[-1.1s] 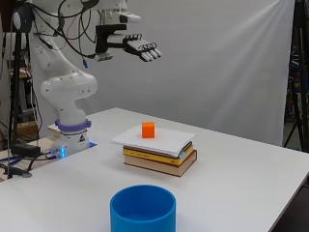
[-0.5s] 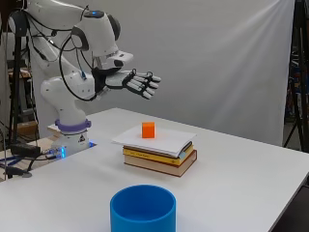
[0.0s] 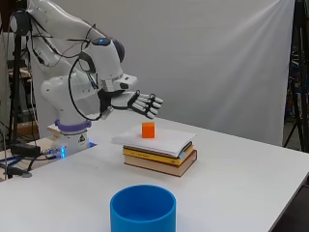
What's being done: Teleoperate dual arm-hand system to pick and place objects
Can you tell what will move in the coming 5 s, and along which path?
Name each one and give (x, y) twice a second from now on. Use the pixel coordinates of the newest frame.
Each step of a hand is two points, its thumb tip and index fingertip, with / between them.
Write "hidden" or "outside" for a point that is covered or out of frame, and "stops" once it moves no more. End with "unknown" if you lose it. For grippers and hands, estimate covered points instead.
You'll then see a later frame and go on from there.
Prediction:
orange cube: (148, 130) (149, 126) (154, 112) (163, 74) (136, 112) (128, 132) (146, 135) (140, 160) (141, 155) (149, 166) (152, 203)
five-fingered robot hand: (145, 105)/(162, 102) (146, 114)/(159, 112) (150, 110)/(160, 108) (157, 71)/(168, 67) (131, 107)/(144, 105) (125, 127)/(138, 128) (144, 129)/(158, 132) (137, 153)/(150, 157) (137, 151)/(151, 155) (144, 153)/(166, 158) (145, 156)/(166, 167)

